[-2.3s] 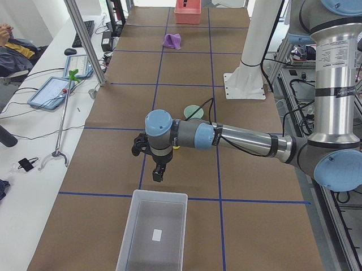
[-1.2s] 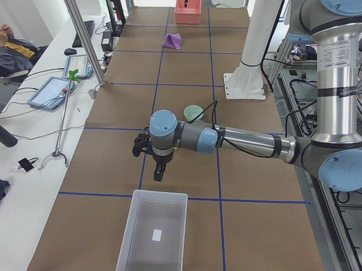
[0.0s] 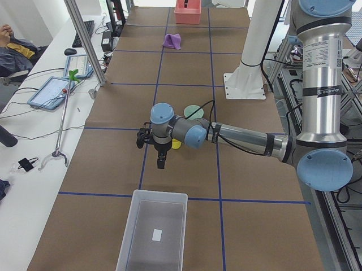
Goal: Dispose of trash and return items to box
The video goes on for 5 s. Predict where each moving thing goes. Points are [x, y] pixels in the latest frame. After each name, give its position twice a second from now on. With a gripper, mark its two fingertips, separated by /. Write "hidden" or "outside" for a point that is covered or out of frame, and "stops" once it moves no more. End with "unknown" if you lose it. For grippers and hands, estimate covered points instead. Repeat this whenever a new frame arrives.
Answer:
yellow cup: [176, 142] [176, 142] [176, 142] [176, 142] [176, 142] [174, 144] [167, 151] [161, 158] [155, 179] [148, 208] [151, 204]
robot's left gripper: [161, 168]/[164, 152] [166, 157]/[167, 142] [166, 151]/[168, 137] [171, 152]/[172, 138] [173, 151]/[175, 138] [174, 145]/[175, 144] [170, 139]/[170, 138] [156, 165]/[156, 165] [142, 199]/[142, 198] [146, 215]/[146, 214] [151, 206]/[151, 206]
robot's right gripper: [185, 9]/[185, 6] [185, 10]/[185, 6] [186, 10]/[185, 7] [186, 11]/[186, 8] [186, 12]/[186, 8] [186, 12]/[186, 9] [186, 13]/[186, 9] [186, 14]/[186, 10] [186, 17]/[186, 13] [184, 21]/[182, 17] [181, 24]/[180, 20]

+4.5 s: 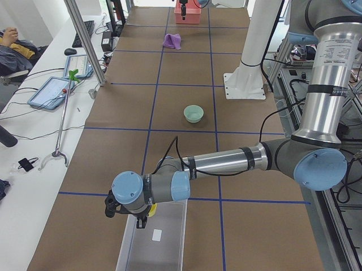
yellow cup: [148, 209] [151, 204] [153, 209] [154, 220] stops
purple cloth: [172, 41] [172, 41] [172, 41] [172, 41] [172, 41] [172, 41] [172, 42] [170, 37] [171, 23] [183, 2] hidden
robot's left gripper: [146, 214]/[146, 214] [151, 206]/[151, 206] [152, 218]/[152, 217] [152, 222]/[152, 219] [145, 215]/[148, 201] [140, 184]/[142, 170] [144, 164]/[145, 151] [161, 146]/[160, 134] [180, 138]/[178, 127] [187, 134]/[184, 124] [190, 133]/[188, 124]
robot's right gripper: [183, 21]/[182, 18] [181, 24]/[180, 20] [181, 25]/[180, 21] [181, 26]/[180, 22] [179, 28]/[178, 24] [174, 36]/[174, 31] [170, 42]/[170, 38] [169, 40]/[169, 40] [171, 17]/[171, 17] outside outside

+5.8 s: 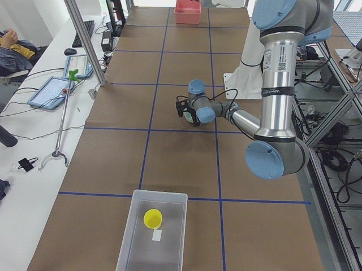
pale green bowl: [193, 113] [193, 112] [192, 112] [172, 137] hidden hidden hidden [162, 257] stops
robot's left gripper: [195, 126]/[193, 117] [196, 124]/[194, 118] [193, 116]/[193, 115] [170, 128]/[170, 128] [151, 187]/[151, 187] [146, 228]/[146, 228] [155, 256]/[155, 256] [161, 263]/[161, 263] [152, 264]/[155, 248] [146, 224]/[149, 202] [159, 183]/[161, 163]
robot's right gripper: outside outside outside outside outside [181, 1]/outside [179, 6]/[179, 2] stops

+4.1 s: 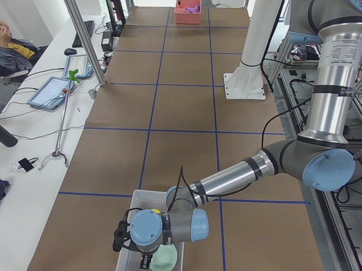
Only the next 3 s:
robot's left gripper: [148, 260]/[152, 240] [149, 214]/[152, 192] [161, 176]/[162, 157] [163, 160]/[163, 142] [165, 161]/[164, 143] stops

